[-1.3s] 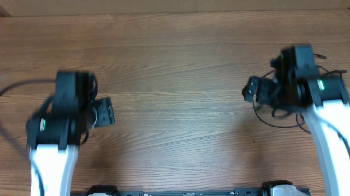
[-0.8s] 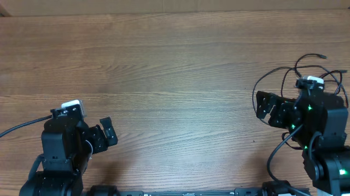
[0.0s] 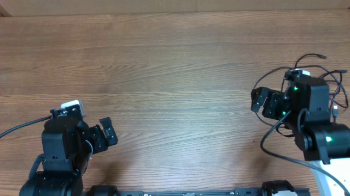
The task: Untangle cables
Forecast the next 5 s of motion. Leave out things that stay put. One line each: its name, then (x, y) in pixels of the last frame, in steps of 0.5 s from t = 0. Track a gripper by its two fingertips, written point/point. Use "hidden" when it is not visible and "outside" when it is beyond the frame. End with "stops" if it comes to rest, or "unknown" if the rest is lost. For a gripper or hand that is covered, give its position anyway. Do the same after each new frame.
robot's left gripper: (76, 129)/(109, 119) (76, 129)/(109, 120) (76, 130)/(109, 120) (76, 129)/(109, 120) (76, 130)/(109, 120) (76, 130)/(109, 120) (77, 130)/(109, 120) (76, 130)/(109, 120) (76, 130)/(109, 120) (80, 125)/(112, 117) (88, 117)/(117, 114)
robot's right gripper: (253, 93)/(283, 100) (260, 88)/(291, 93) (264, 101)/(293, 101) (266, 103)/(295, 103) (258, 108)/(285, 110) (256, 109)/(284, 109) (253, 110)/(282, 108) stops

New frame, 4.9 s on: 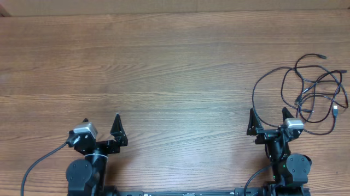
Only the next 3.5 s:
robot's left gripper: (88, 120)/(117, 115) (88, 109)/(119, 108) (98, 113)/(127, 116) stops

